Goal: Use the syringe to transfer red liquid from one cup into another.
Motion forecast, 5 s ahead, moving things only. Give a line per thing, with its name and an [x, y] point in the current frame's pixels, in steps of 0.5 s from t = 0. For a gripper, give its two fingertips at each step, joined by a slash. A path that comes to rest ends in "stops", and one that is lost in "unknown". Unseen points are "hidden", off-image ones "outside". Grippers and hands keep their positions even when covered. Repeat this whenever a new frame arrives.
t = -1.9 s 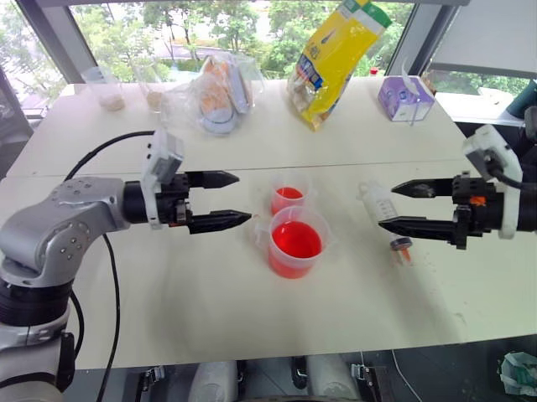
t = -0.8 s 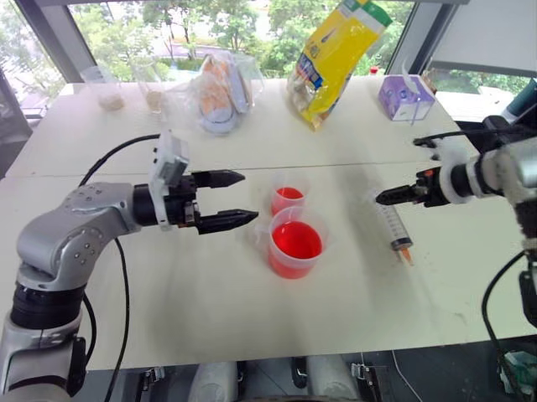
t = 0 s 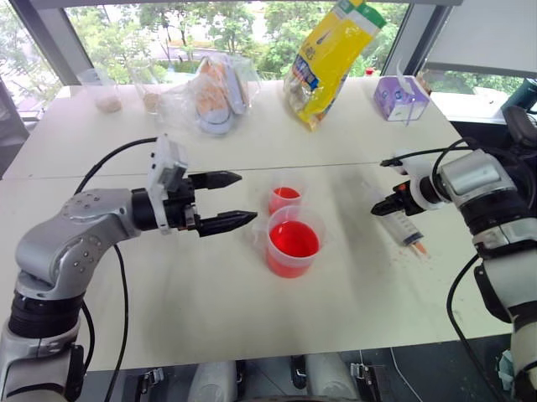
clear syringe with orange tip: [390, 215] [381, 157] [333, 130] [293, 201] [291, 210] [299, 206] [301, 206] [304, 200] [304, 197] [300, 195] [308, 148]
left gripper: [242, 178]/[258, 214] [241, 162]/[255, 199] [251, 144]/[261, 182] [262, 128]/[271, 167] [281, 139]/[288, 178] [305, 158]/[307, 169] [309, 160]/[309, 165] [312, 151]/[311, 155] [311, 144]/[310, 150] [292, 127]/[300, 151] [263, 124]/[277, 159]
right gripper: [378, 209]/[371, 212] [368, 152]/[361, 150] [336, 122]/[310, 138] [297, 186]/[276, 203] [295, 195]/[274, 214] [302, 191]/[282, 209] [304, 191]/[283, 208] [306, 189]/[287, 204] [306, 191]/[286, 207] [303, 189]/[284, 207] [311, 146]/[289, 161]

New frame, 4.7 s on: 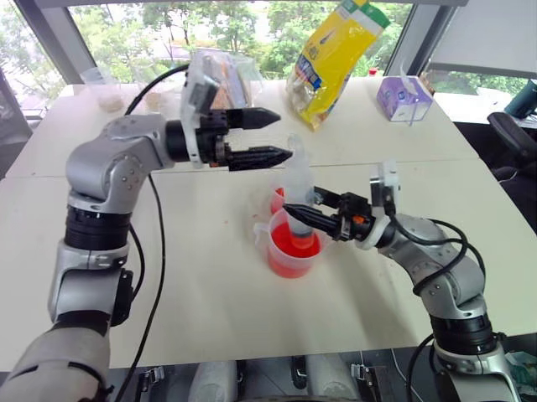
clear syringe with orange tip: [299, 193] [314, 118] [314, 103] [304, 129] [301, 134] [299, 140] [297, 140] [295, 138] [297, 135] [293, 134] [375, 93]
left gripper: [280, 117]/[293, 153] [251, 128]/[266, 163] [259, 109]/[276, 143] [289, 70]/[310, 104] [306, 83]/[328, 115] [313, 91]/[319, 101] [308, 100]/[310, 103] [302, 106]/[305, 110] [302, 96]/[313, 114] [255, 75]/[274, 108] [247, 137]/[263, 169]
right gripper: [301, 188]/[283, 206] [317, 118]/[294, 131] [318, 104]/[293, 115] [308, 127]/[286, 138] [305, 131]/[284, 143] [303, 135]/[282, 148] [301, 134]/[280, 147] [300, 131]/[279, 143] [302, 125]/[281, 137] [298, 122]/[276, 135] [378, 80]/[361, 81]

